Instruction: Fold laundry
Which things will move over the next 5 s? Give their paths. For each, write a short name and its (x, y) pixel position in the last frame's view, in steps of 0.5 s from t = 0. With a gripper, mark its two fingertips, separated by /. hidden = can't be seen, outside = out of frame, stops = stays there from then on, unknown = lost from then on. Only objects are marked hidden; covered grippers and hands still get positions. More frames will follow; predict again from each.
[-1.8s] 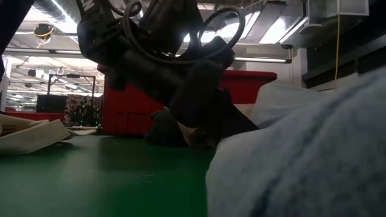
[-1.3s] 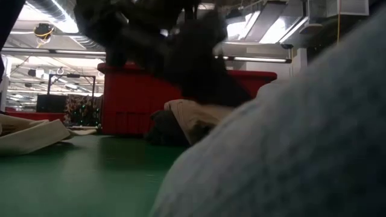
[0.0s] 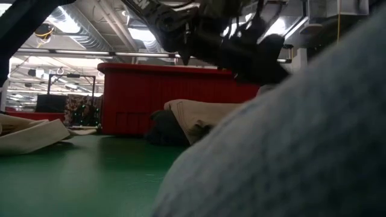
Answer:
light blue jeans: (299, 139) (299, 139) (299, 139) (299, 139) (300, 139) (293, 135) (285, 130) (280, 127) stops
left gripper: (296, 86)/(297, 81) (292, 85)/(294, 80) (289, 84)/(291, 79) (285, 83)/(288, 78) (249, 125)/(252, 121) (252, 98)/(256, 93) (266, 53)/(270, 49) (275, 20)/(280, 13) stops

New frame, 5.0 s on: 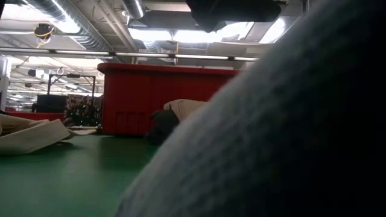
light blue jeans: (280, 127) (280, 127) (282, 128) (294, 143) (302, 154) (302, 154) (289, 149) (232, 128) (215, 112) (214, 107) (221, 105)
left gripper: (275, 19)/(280, 11) (275, 20)/(280, 11) (275, 20)/(279, 12) (273, 23)/(279, 15) (271, 25)/(279, 16) (274, 21)/(279, 13) (242, 15)/(252, 7) (140, 45)/(159, 27) (123, 54)/(64, 33) (104, 76)/(72, 67) (83, 122)/(77, 103)

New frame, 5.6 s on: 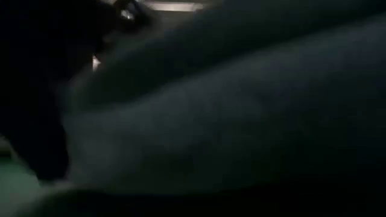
light blue jeans: (232, 102) (240, 76) (277, 78) (289, 88) (301, 98) (309, 107) (312, 115) (312, 115) (312, 117) stops
left gripper: (59, 184)/(75, 145) outside outside outside outside (255, 79)/(259, 76) (253, 91)/(258, 88) (263, 87)/(268, 84) (262, 89)/(268, 86) (289, 48)/(299, 42) (291, 89)/(280, 81)

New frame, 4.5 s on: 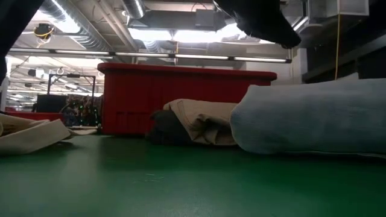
light blue jeans: (312, 117) (312, 118) (312, 126) stops
left gripper: (289, 48)/(299, 42) (291, 89)/(280, 81) (280, 115)/(271, 112) (287, 102)/(277, 97) (299, 92)/(285, 85) (288, 122)/(274, 112) (285, 103)/(274, 95) (285, 68)/(279, 65) (273, 84)/(266, 82) (270, 101)/(265, 99) (274, 96)/(272, 94)

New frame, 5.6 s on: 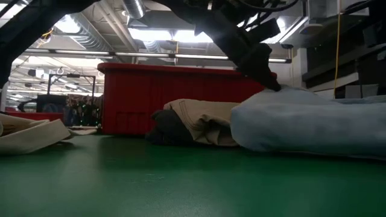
light blue jeans: (311, 124) (310, 123) (310, 123) (310, 122) (310, 122) (309, 127) (302, 129) (295, 131) stops
left gripper: (277, 90)/(280, 88) (273, 93)/(276, 90) (276, 85)/(278, 82) (289, 63)/(287, 59) (294, 69)/(291, 62) (269, 125)/(270, 117) (260, 127)/(270, 122) (264, 102)/(275, 98) (282, 71)/(289, 65) (282, 67)/(290, 61) (292, 61)/(299, 55)

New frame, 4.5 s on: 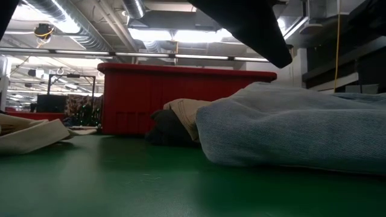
left gripper: (282, 67)/(290, 61) (292, 61)/(299, 55) (302, 56)/(309, 48) (301, 61)/(304, 53) (291, 75)/(291, 64) (278, 115)/(280, 94) (263, 163)/(269, 129) (267, 152)/(270, 130) (268, 148)/(270, 129) stops

